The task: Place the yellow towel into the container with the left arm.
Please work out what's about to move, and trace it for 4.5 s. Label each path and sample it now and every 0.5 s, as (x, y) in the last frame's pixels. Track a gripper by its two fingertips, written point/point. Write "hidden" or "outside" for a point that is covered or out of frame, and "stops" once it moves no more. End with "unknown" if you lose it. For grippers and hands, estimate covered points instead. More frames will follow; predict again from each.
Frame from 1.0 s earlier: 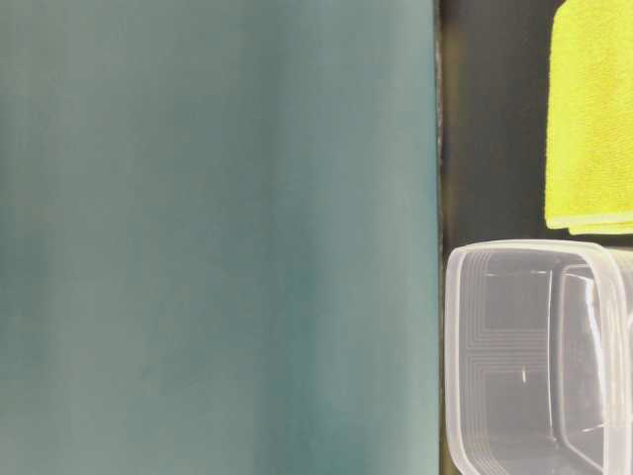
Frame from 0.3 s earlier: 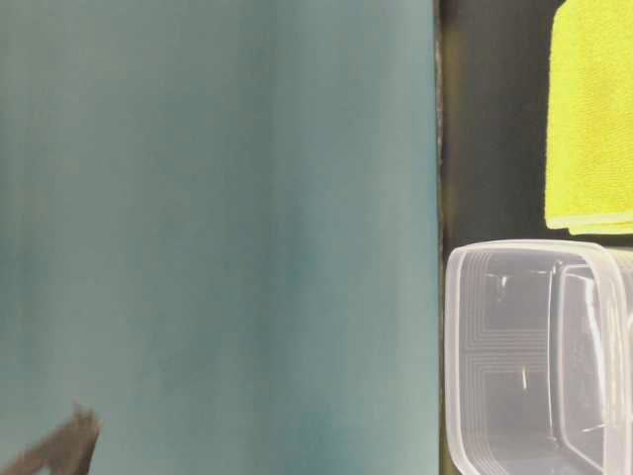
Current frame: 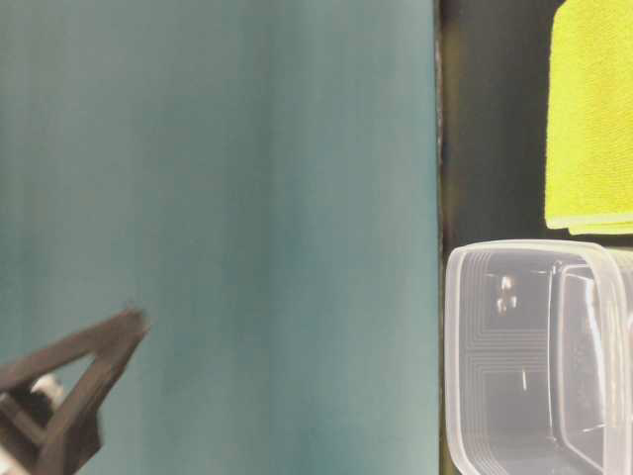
yellow towel: (593, 117) (593, 117) (593, 117) (600, 115) (490, 163) (294, 246) (316, 331) (388, 364) (486, 368) (566, 376)
black robot gripper: (132, 309)/(145, 321) (312, 129)/(306, 149) (587, 71)/(587, 82) (620, 77)/(620, 101) (501, 147)/(501, 170) (272, 264)/(274, 274) (286, 360)/(289, 370) (356, 394)/(359, 404) (373, 366)/(384, 380) (336, 330)/(359, 350)

